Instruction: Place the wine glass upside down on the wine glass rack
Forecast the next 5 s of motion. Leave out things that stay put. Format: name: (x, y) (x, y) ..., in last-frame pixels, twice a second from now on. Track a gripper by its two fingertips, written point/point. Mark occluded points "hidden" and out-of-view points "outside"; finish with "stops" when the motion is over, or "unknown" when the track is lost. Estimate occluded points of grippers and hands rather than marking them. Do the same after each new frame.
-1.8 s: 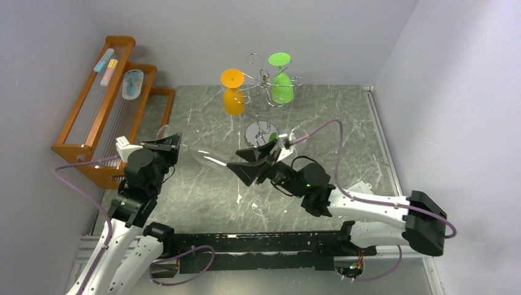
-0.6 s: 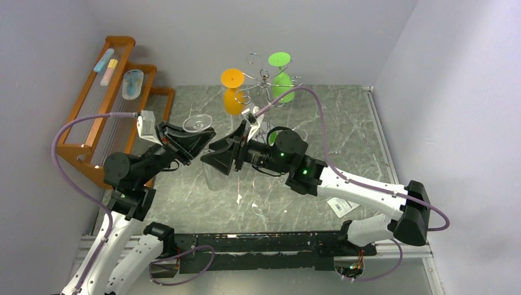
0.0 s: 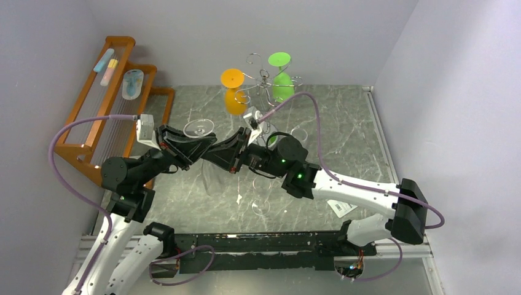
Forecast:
clear champagne flute: (208, 160) (216, 152) (256, 124) (256, 121) (255, 119) (255, 117) (255, 117) (254, 115) (250, 115) (250, 119) (252, 120)
robot's left gripper: (214, 135)/(214, 137) (207, 129)/(214, 144) (202, 126)/(213, 144) (199, 122)/(214, 133) (197, 124)/(214, 129) (192, 125)/(211, 128) stops
robot's right gripper: (202, 151)/(203, 150) (213, 142)/(214, 141) (248, 118)/(250, 118) (264, 111)/(266, 110) (254, 113)/(256, 113) (248, 107)/(250, 106) (245, 107)/(247, 106) (249, 101)/(250, 101) (241, 106)/(243, 105) (239, 113)/(240, 112) (245, 113)/(247, 112)

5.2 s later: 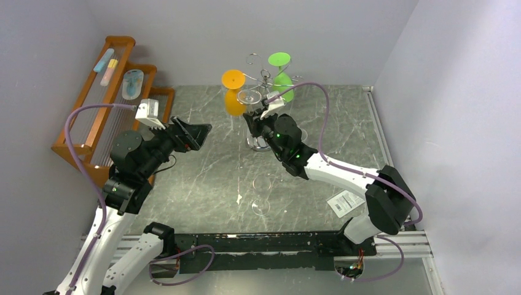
clear champagne flute: (261, 195) (261, 195) (261, 195) (261, 195) (261, 194) (261, 194) (260, 183) (233, 152) (247, 130) (269, 109) (276, 105)
robot's left gripper: (191, 125)/(209, 125) (189, 128)/(208, 127) (189, 131)/(209, 130) (229, 156)/(246, 163) (248, 172)/(263, 182) (254, 179)/(260, 183) (250, 176)/(250, 177) (218, 147)/(219, 147) (221, 128)/(222, 129) (239, 115)/(240, 116) (244, 111)/(244, 111)
robot's right gripper: (246, 113)/(248, 112) (248, 118)/(262, 113) (272, 132)/(288, 128) (290, 150)/(306, 153) (291, 156)/(307, 160) (292, 156)/(307, 160) (290, 156)/(304, 160) (290, 146)/(300, 151) (292, 149)/(294, 141) (295, 128)/(288, 116) (298, 103)/(291, 94)

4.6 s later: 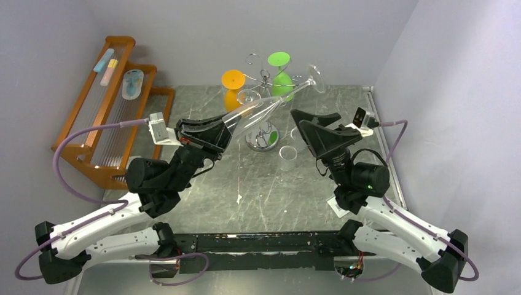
clear champagne flute: (273, 104) (277, 105) (282, 105) (285, 104) (303, 93) (333, 78) (333, 81) (320, 86) (308, 90) (299, 93) (295, 96)
robot's left gripper: (239, 113)/(239, 114) (245, 111)/(245, 112) (250, 113)/(250, 114) (250, 116)/(252, 120) (232, 125)/(241, 138) (225, 127)/(245, 132) (210, 134)/(233, 137) (207, 135)/(230, 139) (212, 135)/(236, 138) stops
robot's right gripper: (302, 119)/(294, 109) (300, 101)/(292, 92) (295, 92)/(290, 87) (289, 90)/(287, 88) (306, 79)/(307, 78) (323, 64)/(328, 65) (340, 74)/(345, 74) (319, 83)/(322, 82) (302, 85)/(304, 83) (296, 86)/(298, 84) (289, 90)/(290, 88)

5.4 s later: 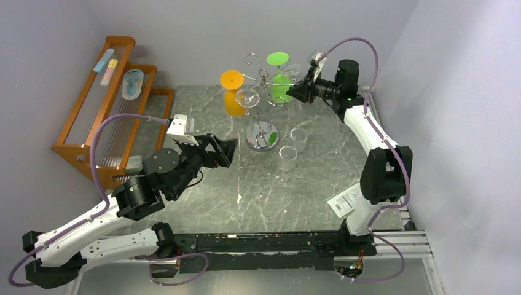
robot's left gripper: (212, 136)/(236, 139) (211, 136)/(235, 140) (210, 137)/(234, 140) (209, 137)/(232, 140) (209, 137)/(233, 140) (207, 138)/(231, 141) (203, 145)/(227, 149) (211, 152)/(235, 158) (218, 152)/(242, 160) stops
robot's right gripper: (286, 92)/(287, 89) (284, 98)/(286, 96) (288, 97)/(289, 94) (295, 91)/(297, 89) (294, 94)/(297, 91) (295, 99)/(306, 91) (316, 105)/(332, 104) (310, 137)/(323, 143) (302, 135)/(313, 141) (305, 130)/(316, 136) (301, 135)/(314, 140)

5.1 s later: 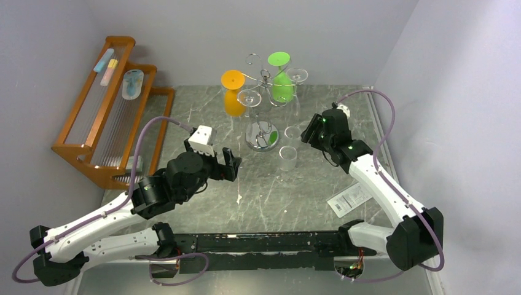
clear wine glass: (294, 140) (294, 140) (299, 138) (312, 131) (325, 128) (311, 130) (292, 135) (279, 133) (275, 132) (272, 132) (266, 130)
robot's left gripper: (216, 152)/(240, 158) (216, 152)/(240, 158) (216, 152)/(240, 159) (217, 152)/(241, 159) (243, 151)/(262, 155) (267, 151)/(277, 142) (271, 142)/(273, 129) (261, 128)/(262, 120) (256, 120)/(256, 117) (255, 114)/(255, 114) (249, 111)/(249, 110)
robot's right gripper: (302, 134)/(314, 139) (298, 131)/(309, 135) (305, 134)/(305, 134) (323, 132)/(324, 132) (347, 130)/(347, 130) (344, 133)/(344, 133) (316, 128)/(316, 128) (305, 127)/(305, 127) (303, 130)/(303, 129) (302, 135)/(302, 135) (301, 148)/(309, 136)

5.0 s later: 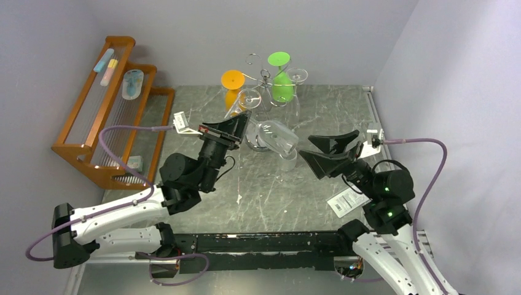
clear wine glass: (266, 130) (262, 145) (271, 161) (279, 167) (283, 167) (287, 161) (295, 140) (291, 128) (286, 125) (281, 122) (276, 119)
robot's left gripper: (248, 110)/(249, 110) (259, 128)/(259, 128) (276, 151)/(276, 152) (283, 157)/(283, 158) (286, 156)/(286, 156) (274, 138)/(284, 158) (241, 127)/(257, 147) (231, 129)/(251, 144) (223, 129)/(244, 142) (221, 130)/(242, 143) (219, 132)/(241, 144)
robot's right gripper: (301, 149)/(309, 136) (292, 155)/(301, 140) (280, 165)/(281, 146) (275, 166)/(275, 157) (276, 167)/(275, 164) (283, 154)/(283, 152) (295, 129)/(296, 128) (287, 117)/(289, 117) (287, 109)/(289, 109) (280, 107)/(282, 107) (271, 110)/(273, 109)

